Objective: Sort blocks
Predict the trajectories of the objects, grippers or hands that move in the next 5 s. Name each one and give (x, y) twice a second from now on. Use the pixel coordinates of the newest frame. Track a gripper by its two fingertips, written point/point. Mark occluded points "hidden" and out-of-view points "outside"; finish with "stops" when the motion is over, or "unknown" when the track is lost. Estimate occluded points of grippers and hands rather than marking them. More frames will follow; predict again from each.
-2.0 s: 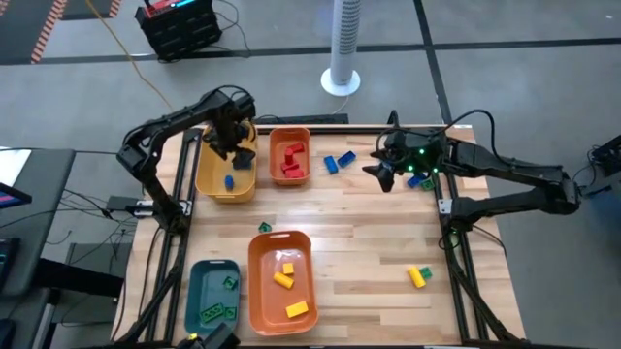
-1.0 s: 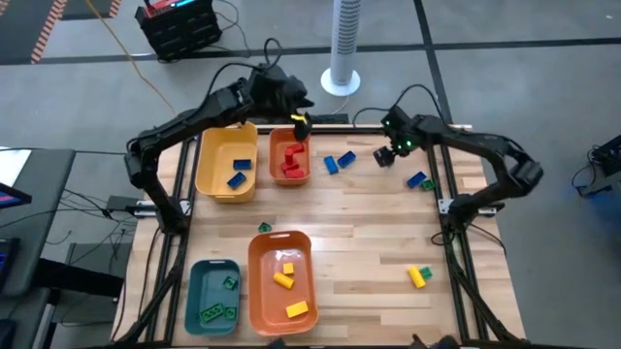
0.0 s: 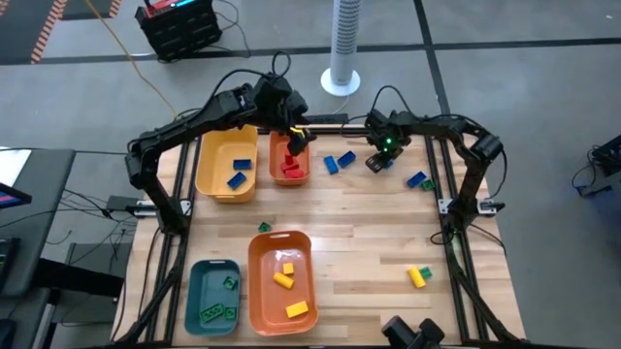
blue block: (387, 161) hidden (349, 150) (350, 155) (350, 162) (349, 169) (346, 173) (342, 170) (319, 153) hidden hidden
robot's left gripper: (310, 124)/(316, 138) (312, 128)/(315, 144) (328, 125)/(328, 143) (339, 142)/(333, 161) (345, 151)/(339, 170) (353, 165)/(346, 184) (357, 172)/(349, 189) (353, 173)/(350, 181) (334, 156)/(333, 162) (266, 141)/(268, 144) (226, 158)/(229, 161)
robot's right gripper: (382, 166)/(390, 159) (372, 155)/(375, 152) (349, 152)/(351, 149) (349, 157)/(346, 155) (351, 166)/(347, 164) (349, 174)/(346, 172) (345, 177)/(341, 175) (344, 177)/(338, 175) (361, 148)/(358, 144) (351, 151)/(355, 143) (349, 161)/(354, 152)

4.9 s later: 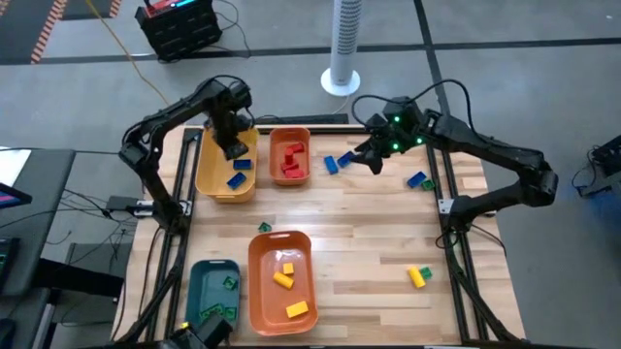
robot's left gripper: (228, 155)/(231, 158) (218, 171)/(222, 174) (219, 165)/(227, 172) (251, 142)/(257, 149) (289, 135)/(294, 146) (302, 139)/(305, 151) (303, 147)/(305, 159) (297, 141)/(298, 155) (287, 145)/(288, 159) (282, 142)/(284, 157) (295, 117)/(298, 132)
robot's right gripper: (350, 160)/(354, 151) (348, 155)/(353, 145) (350, 155)/(355, 146) (347, 149)/(353, 139) (355, 167)/(362, 158) (335, 167)/(338, 154) (348, 163)/(348, 150) (347, 165)/(345, 151) (348, 169)/(346, 156) (349, 169)/(349, 163) (337, 153)/(339, 149)

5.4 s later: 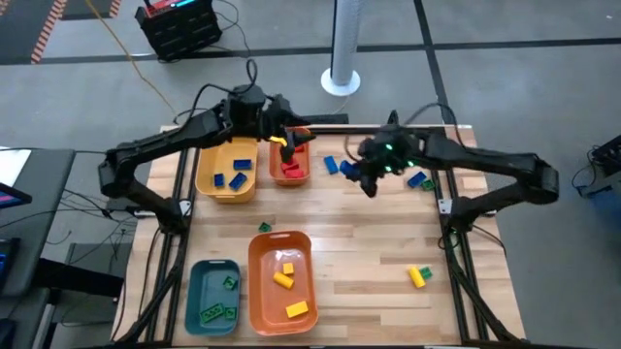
blue block: (347, 169) (349, 162) (344, 145) (340, 133) (339, 127) (332, 120) (281, 117) (252, 146) (231, 171) (240, 174) (240, 174)
robot's left gripper: (313, 125)/(317, 137) (336, 125)/(340, 138) (355, 126)/(360, 145) (350, 116)/(355, 134) (351, 123)/(353, 135) (344, 116)/(346, 123) (291, 117)/(295, 123) (256, 151)/(260, 156) (235, 163)/(241, 165) (238, 155)/(253, 162) (254, 130)/(268, 135)
robot's right gripper: (346, 177)/(348, 172) (349, 170)/(350, 164) (342, 157)/(342, 151) (337, 138)/(338, 133) (335, 140)/(336, 134) (341, 148)/(344, 133) (355, 151)/(360, 137) (355, 162)/(358, 147) (351, 174)/(354, 157) (353, 171)/(358, 156) (338, 168)/(348, 156)

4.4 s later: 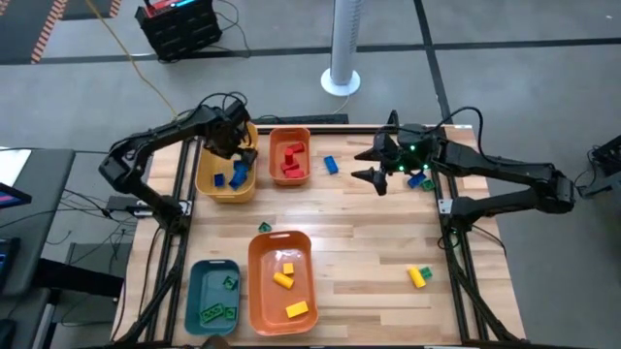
blue block: (331, 165) (331, 165) (331, 165) (333, 168) (338, 175) (342, 180) (340, 180) (339, 180) (337, 181) stops
robot's left gripper: (231, 161)/(248, 167) (252, 127)/(267, 131) (259, 140)/(272, 146) (256, 142)/(270, 148) (260, 148)/(271, 155) (278, 147)/(285, 162) (318, 143)/(319, 164) (335, 160)/(331, 181) (336, 173)/(332, 190) (336, 172)/(332, 188) (341, 181)/(337, 193)
robot's right gripper: (351, 174)/(355, 158) (341, 167)/(351, 154) (326, 168)/(337, 158) (325, 171)/(336, 161) (332, 176)/(338, 169) (345, 193)/(347, 187) (349, 179)/(349, 173) (347, 187)/(344, 184) (342, 184)/(339, 181) (342, 189)/(338, 186) (336, 188)/(333, 186)

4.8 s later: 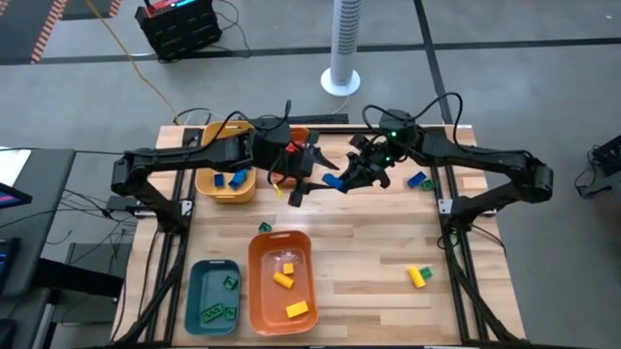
blue block: (334, 182) hidden hidden (225, 162) (224, 166) stops
robot's left gripper: (339, 171)/(334, 188) (333, 176)/(332, 183) (264, 141)/(267, 144) (227, 157)/(232, 158) (238, 133)/(252, 140) (280, 104)/(291, 114) (282, 102)/(291, 113) (283, 101)/(291, 113) (283, 102)/(291, 114) (281, 94)/(289, 109) (280, 98)/(287, 110)
robot's right gripper: (339, 187)/(336, 185) (339, 184)/(333, 179) (351, 172)/(350, 160) (345, 177)/(347, 163) (358, 164)/(364, 151) (373, 154)/(388, 145) (401, 187)/(415, 177) (419, 190)/(422, 172) (419, 187)/(417, 170) (415, 187)/(414, 178) (376, 171)/(378, 165)

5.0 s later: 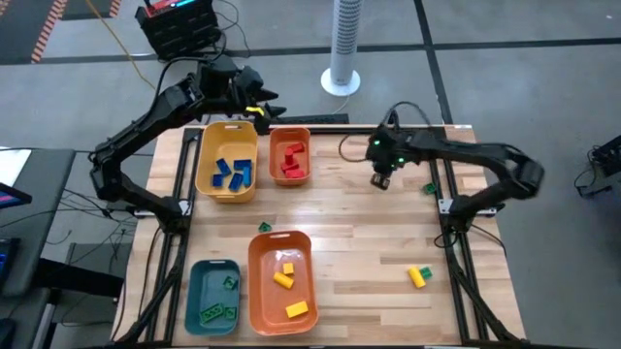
blue block: hidden hidden (361, 161) (363, 152) (366, 144) (368, 140) (367, 158) (366, 174) (364, 182) (363, 175) (365, 175)
robot's left gripper: (280, 98)/(287, 110) (304, 114)/(308, 131) (329, 132)/(333, 150) (325, 134)/(330, 158) (322, 122)/(330, 145) (318, 127)/(326, 150) (325, 155)/(333, 177) (334, 175)/(342, 197) (328, 174)/(335, 196) (329, 169)/(334, 185) (337, 167)/(341, 181)
robot's right gripper: (376, 171)/(378, 165) (358, 155)/(361, 151) (358, 158)/(359, 157) (362, 145)/(362, 143) (367, 136)/(366, 134) (365, 138)/(363, 136) (360, 162)/(358, 160) (366, 171)/(363, 168) (362, 181)/(361, 178) (361, 174)/(360, 171) (362, 173)/(361, 171)

